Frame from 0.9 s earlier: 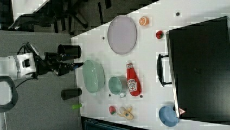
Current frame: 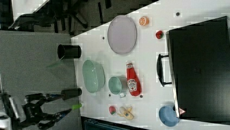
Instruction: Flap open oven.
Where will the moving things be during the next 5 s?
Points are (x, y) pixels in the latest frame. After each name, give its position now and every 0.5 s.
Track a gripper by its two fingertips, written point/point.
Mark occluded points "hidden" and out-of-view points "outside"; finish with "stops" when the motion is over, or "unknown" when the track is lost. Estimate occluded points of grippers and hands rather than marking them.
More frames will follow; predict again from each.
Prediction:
oven door with black handle: (168, 70) (168, 70) (168, 70) (168, 70) (168, 70) (168, 70) (168, 70) (168, 70) (165, 69) (163, 69) (162, 68)
robot gripper: (65, 96)/(72, 110) (84, 95)/(89, 103) (104, 93)/(106, 96) (128, 81)/(131, 83) (148, 75)/(149, 77) (161, 74)/(159, 75) (166, 73)/(163, 74) (171, 73)/(168, 73) (164, 72)/(162, 73) (157, 72)/(155, 73) (155, 71)/(153, 72)

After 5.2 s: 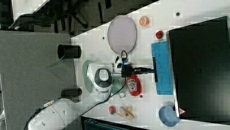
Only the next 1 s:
robot gripper: (155, 71)/(154, 72) (123, 71)/(123, 73) (92, 71)/(93, 74)

